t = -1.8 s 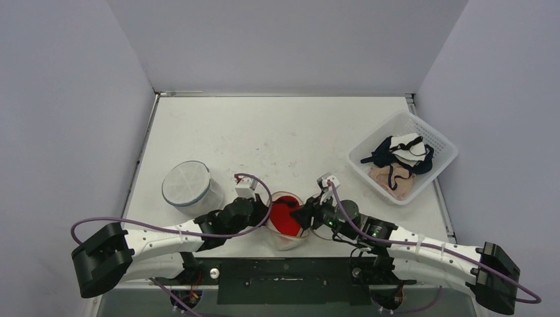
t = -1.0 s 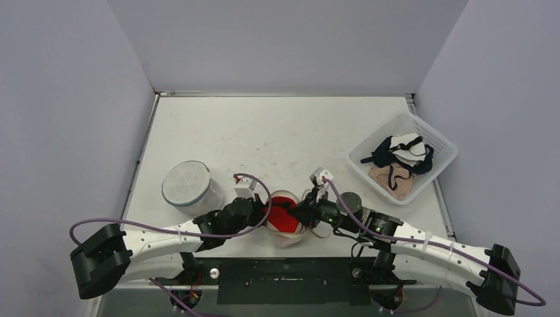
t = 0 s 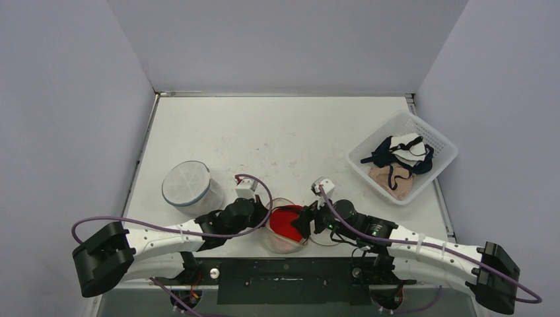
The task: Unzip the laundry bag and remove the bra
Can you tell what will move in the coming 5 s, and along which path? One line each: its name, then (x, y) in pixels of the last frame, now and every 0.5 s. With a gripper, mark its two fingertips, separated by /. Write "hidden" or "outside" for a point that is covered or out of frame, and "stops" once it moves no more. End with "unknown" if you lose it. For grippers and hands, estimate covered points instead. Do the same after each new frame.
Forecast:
red bra: (287, 223) (286, 224) (285, 225) (286, 211) (319, 156) (358, 110) (391, 127) (390, 148) (386, 160) (386, 170) (387, 173)
robot's left gripper: (269, 211)/(270, 212) (269, 212)/(271, 212) (267, 209)/(268, 209) (263, 207)/(265, 207) (260, 204)/(266, 204) (257, 203)/(268, 203) (256, 204)/(267, 204) (255, 207)/(266, 206) stops
robot's right gripper: (291, 222)/(306, 210) (292, 220)/(299, 214) (293, 218)/(295, 216) (295, 203)/(297, 201) (333, 153)/(336, 152) (375, 111)/(379, 112) (410, 125)/(413, 127) (405, 148)/(408, 150) (404, 162)/(406, 164) (398, 157)/(413, 173) (387, 149)/(399, 158)

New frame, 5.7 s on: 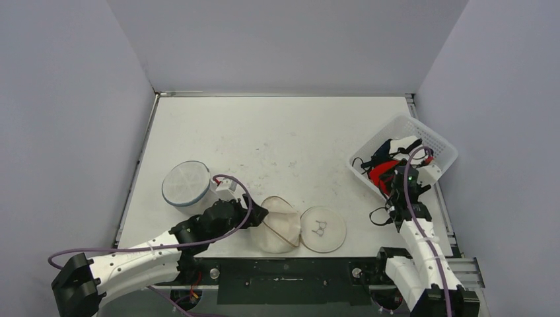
beige mesh laundry bag: (298, 226) (298, 226) (296, 226) (289, 226) (287, 224) (286, 213) (288, 196) (291, 192) (292, 190) (291, 190) (285, 190)
robot's left gripper: (252, 211)/(266, 210) (253, 206)/(268, 206) (259, 212)/(264, 212) (248, 214)/(250, 214) (246, 216)/(247, 216) (247, 214)/(249, 214) (259, 178)/(260, 178) (266, 179)/(267, 179) (262, 179)/(274, 179) (281, 173)/(297, 178) (299, 180)/(319, 194)
robot's right gripper: (389, 172)/(402, 186) (318, 172)/(337, 174) (326, 208)/(346, 211) (330, 214)/(349, 220) (330, 219)/(337, 221) (327, 201)/(329, 202) (326, 166)/(329, 165) (327, 150)/(330, 150) (326, 159)/(329, 158) (318, 161)/(321, 161) (309, 161)/(312, 161)

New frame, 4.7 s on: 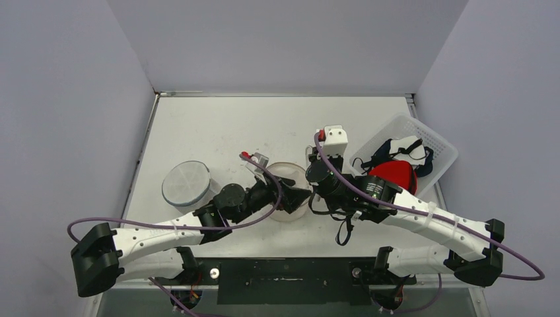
beige mesh laundry bag: (290, 190) (281, 189) (277, 188) (276, 182) (275, 180) (273, 176) (271, 176) (270, 177) (269, 176) (273, 179) (289, 194)
robot's left gripper: (295, 180)/(310, 190) (295, 174)/(318, 186) (299, 174)/(312, 180) (305, 177)/(307, 178) (286, 173)/(287, 173) (267, 169)/(267, 169) (264, 170)/(264, 170) (262, 169)/(263, 169) (261, 170)/(262, 169) (249, 174)/(258, 170) (242, 186)/(253, 184)
robot's right gripper: (313, 161)/(316, 160) (308, 162)/(310, 162) (306, 162)/(309, 162) (297, 163)/(317, 162) (305, 180)/(328, 176) (305, 184)/(323, 184) (293, 177)/(305, 182) (282, 180)/(290, 184) (280, 179)/(282, 180) (289, 180)/(291, 180) (310, 203)/(312, 203)

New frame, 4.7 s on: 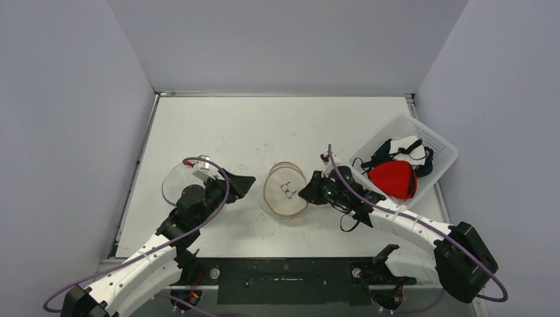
beige mesh laundry bag: (285, 191) (293, 197) (301, 203) (302, 203) (301, 203) (299, 204) (297, 204) (296, 202) (295, 199) (297, 192) (306, 153)
robot's left gripper: (243, 180)/(253, 177) (248, 189)/(259, 188) (287, 193)/(293, 195) (289, 196)/(292, 197) (284, 195)/(287, 195) (278, 198)/(280, 199) (277, 198)/(279, 198) (277, 198)/(279, 198) (278, 199)/(279, 199) (269, 193)/(278, 193) (241, 181)/(252, 181)
robot's right gripper: (300, 193)/(302, 193) (311, 205)/(313, 205) (317, 210)/(319, 211) (312, 208)/(323, 210) (309, 200)/(316, 201) (301, 210)/(309, 209) (311, 203)/(326, 204) (303, 209)/(314, 211) (298, 214)/(301, 214) (304, 198)/(306, 199) (311, 159)/(313, 160)

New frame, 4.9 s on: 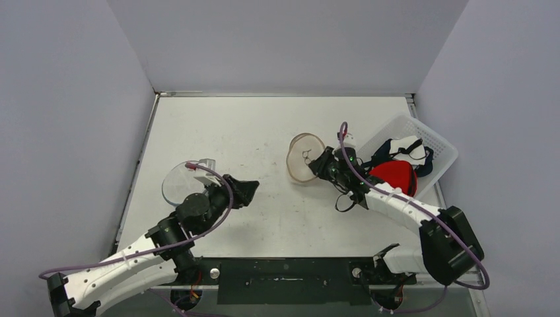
beige mesh laundry bag: (306, 158) (305, 121) (307, 115) (306, 116) (306, 116) (309, 119) stops
white mesh laundry bag with blue trim: (191, 187) (191, 187) (191, 187) (191, 187) (191, 187) (191, 187) (191, 188) (193, 189) (193, 191) (233, 196) (271, 210)
robot's left gripper: (246, 181)/(257, 181) (232, 187)/(243, 186) (237, 189)/(250, 189) (238, 189)/(253, 188) (218, 186)/(239, 185) (199, 191)/(225, 186) (170, 193)/(192, 180) (163, 195)/(185, 182) (166, 197)/(188, 185) (175, 195)/(198, 186) (233, 187)/(257, 196)
robot's right gripper: (311, 165)/(313, 166) (309, 125)/(311, 126) (315, 123)/(317, 124) (311, 121)/(327, 127) (303, 118)/(313, 120) (291, 130)/(308, 132) (221, 169)/(238, 163) (205, 188)/(223, 182) (203, 185)/(211, 183) (242, 186)/(244, 184) (284, 206)/(286, 204)

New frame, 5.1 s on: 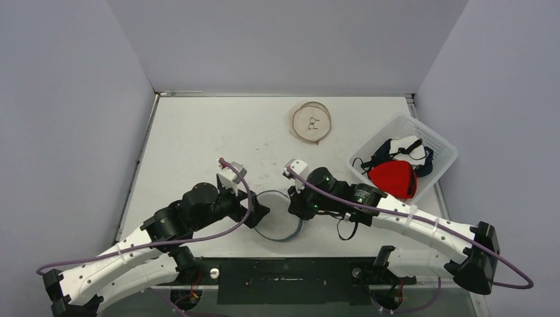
white mesh laundry bag with blue trim: (278, 215) (282, 225) (285, 230) (285, 220) (281, 197) (274, 188) (273, 189) (273, 192) (276, 194) (288, 196) (295, 204)
robot's left gripper: (247, 194)/(269, 208) (268, 190)/(283, 211) (280, 203)/(289, 221) (285, 215)/(285, 216) (268, 188)/(269, 188) (260, 185)/(261, 184) (258, 189)/(260, 187) (259, 191)/(260, 190) (262, 192)/(263, 191) (233, 180)/(248, 171) (267, 197)/(280, 201)
robot's right gripper: (290, 210)/(292, 208) (299, 220)/(300, 217) (298, 222)/(299, 219) (292, 224)/(303, 204) (303, 191)/(322, 182) (291, 190)/(307, 191) (281, 196)/(292, 198) (282, 195)/(294, 199) (286, 204)/(292, 206) (306, 187)/(307, 187) (310, 209)/(311, 208)

